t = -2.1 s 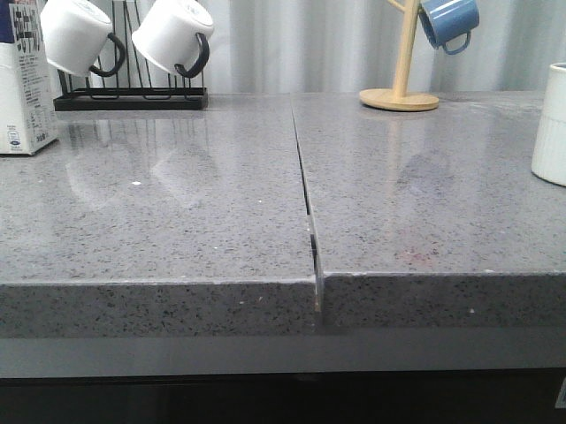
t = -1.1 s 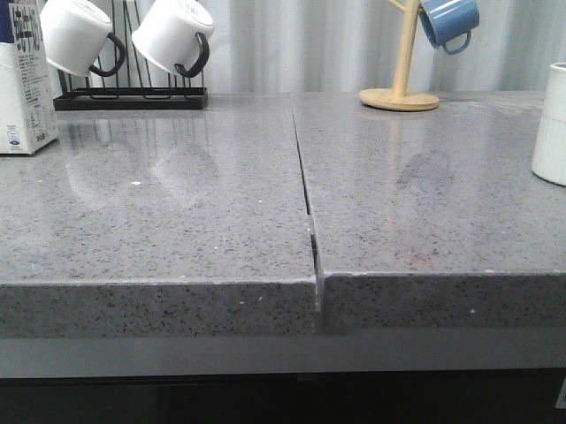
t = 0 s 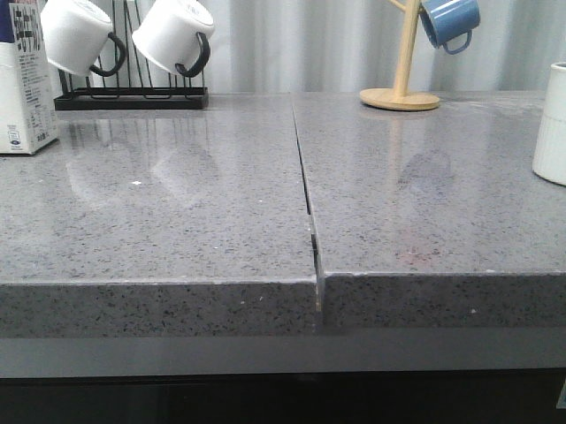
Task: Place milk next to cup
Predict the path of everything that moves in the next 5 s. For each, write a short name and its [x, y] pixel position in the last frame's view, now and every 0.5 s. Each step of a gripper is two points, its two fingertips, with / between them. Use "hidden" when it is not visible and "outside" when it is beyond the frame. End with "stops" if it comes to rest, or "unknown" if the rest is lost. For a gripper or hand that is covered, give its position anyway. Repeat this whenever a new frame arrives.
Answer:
white HOME mug: [561, 125] [561, 125] [562, 125] [549, 109] [471, 86] [362, 115] [316, 134] stops
robot's right gripper: outside outside outside outside [517, 98]/[522, 98] [372, 124]/[376, 124] [352, 138]/[381, 136] [415, 102]/[445, 103] outside outside outside

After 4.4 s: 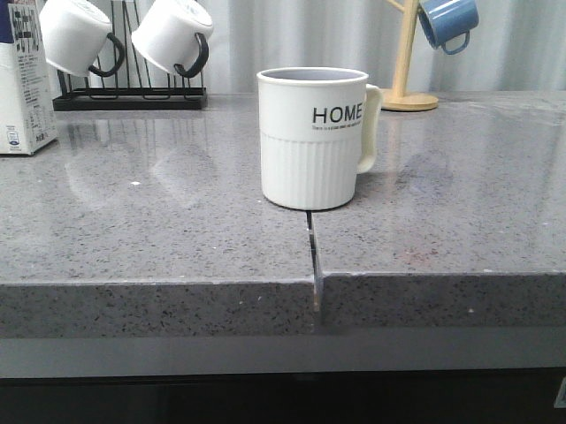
blue and white milk carton: [16, 76] [16, 76] [16, 76] [16, 76] [16, 76] [16, 76] [13, 74] [14, 62] [56, 39] [126, 41] [178, 79]
robot's left gripper: outside outside outside outside outside outside outside/[8, 2] outside outside outside outside

